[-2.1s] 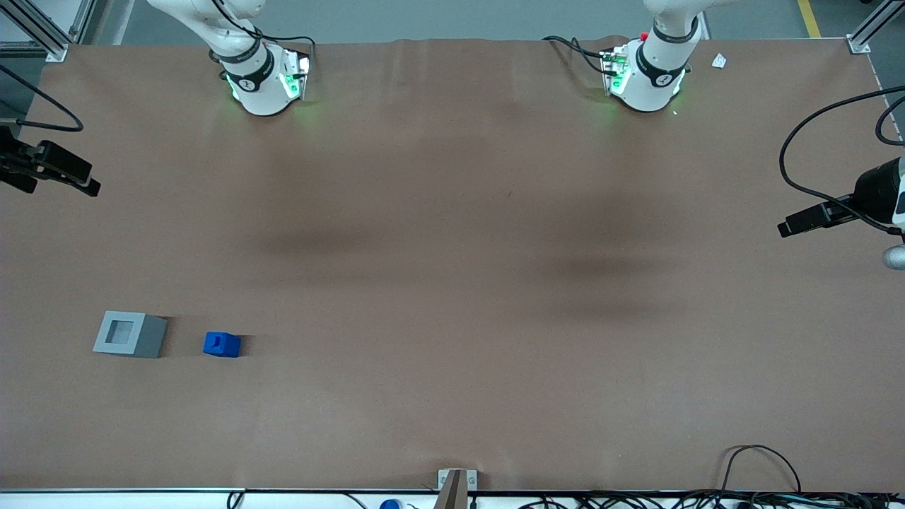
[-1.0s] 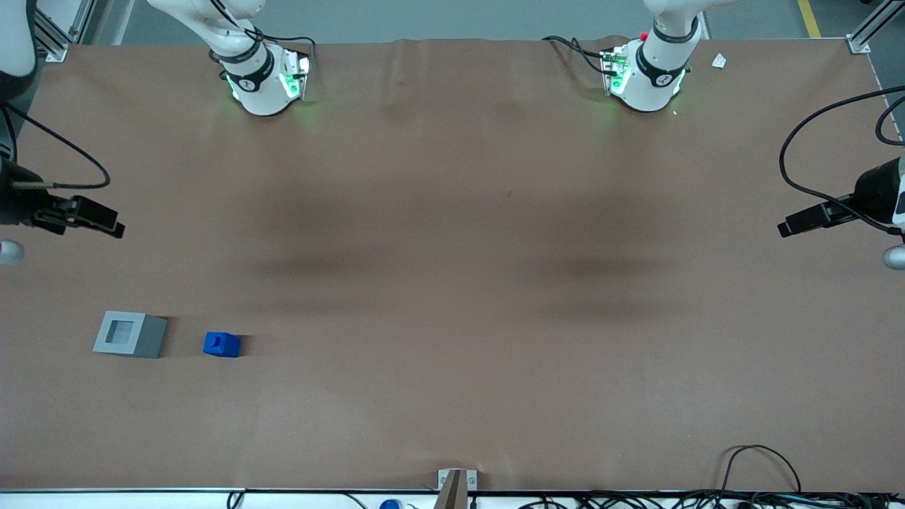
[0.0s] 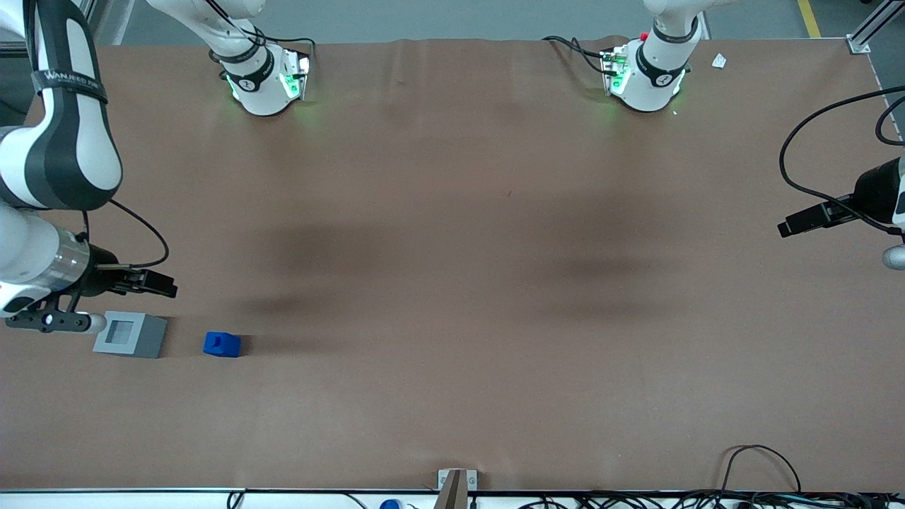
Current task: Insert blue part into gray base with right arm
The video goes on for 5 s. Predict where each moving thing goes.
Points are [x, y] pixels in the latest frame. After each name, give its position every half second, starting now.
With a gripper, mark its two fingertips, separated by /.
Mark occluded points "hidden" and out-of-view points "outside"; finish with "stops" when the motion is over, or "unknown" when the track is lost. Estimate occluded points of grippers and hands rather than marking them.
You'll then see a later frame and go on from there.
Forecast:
small blue block: [222, 345] [222, 345] [222, 345] [222, 345] [222, 345] [222, 345] [222, 345] [222, 345] [221, 346] [187, 342] [117, 328]
left gripper: [177, 287]/[174, 297] [193, 307]/[190, 317] [209, 322]/[206, 332] [221, 332]/[218, 343] [231, 336]/[229, 348] [243, 336]/[242, 349] [239, 336]/[237, 349] [235, 336]/[232, 349] [232, 336]/[229, 349] [198, 334]/[195, 345] [128, 321]/[125, 332]

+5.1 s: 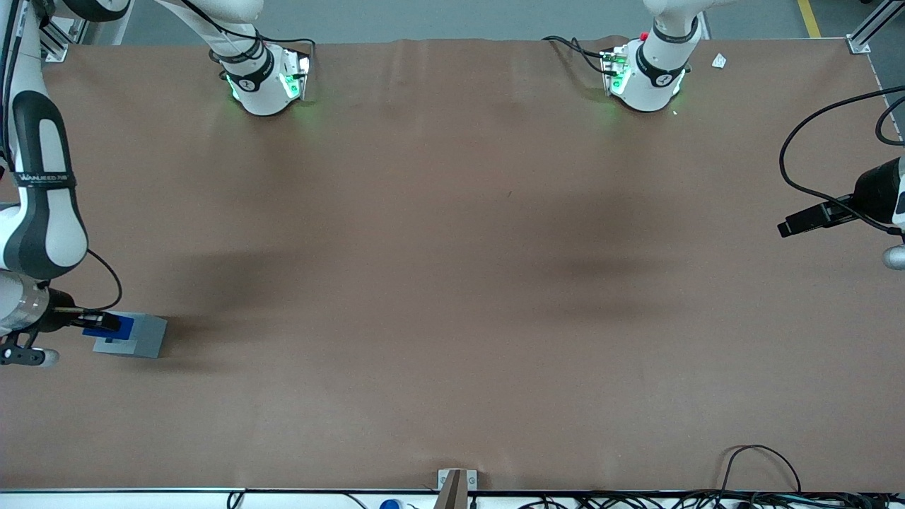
left gripper: [120, 320]/[117, 331] [121, 321]/[119, 332] [115, 322]/[113, 334] [120, 324]/[117, 335] [123, 323]/[120, 335] [125, 323]/[122, 334] [117, 312]/[114, 323] [106, 297]/[103, 308] [96, 273]/[93, 284] [98, 212]/[93, 223] [112, 178]/[107, 189]

